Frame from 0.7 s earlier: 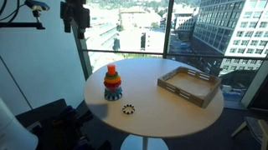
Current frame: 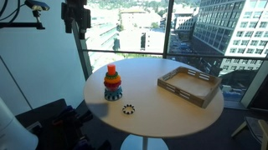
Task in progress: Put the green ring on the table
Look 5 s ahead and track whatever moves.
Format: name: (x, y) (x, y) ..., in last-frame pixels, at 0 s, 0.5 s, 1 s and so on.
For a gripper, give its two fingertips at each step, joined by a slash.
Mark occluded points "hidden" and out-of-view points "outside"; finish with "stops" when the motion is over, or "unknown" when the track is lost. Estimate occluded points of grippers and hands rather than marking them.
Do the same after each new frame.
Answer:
gripper: (80, 40)/(69, 34) (93, 40)/(82, 36) (103, 43)/(94, 41) (107, 55)/(97, 52) (107, 57)/(97, 53) (107, 64)/(98, 60) (109, 70)/(101, 65) (111, 75)/(103, 69) (113, 76)/(105, 71) stops

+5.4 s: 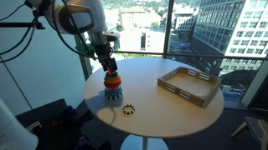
green ring: (112, 75) (112, 75) (113, 72) (116, 67) (119, 62) (123, 72) (126, 86) (128, 97) (130, 101) (129, 104) (129, 105)
gripper: (114, 77)/(106, 72) (113, 78)/(107, 73) (114, 76)/(108, 71) (115, 66)/(109, 62) (118, 64)/(114, 60) (122, 76)/(119, 71) (123, 91)/(121, 84) (127, 101)/(124, 94) (129, 106)/(126, 99) (129, 107)/(126, 99) (128, 104)/(123, 95)

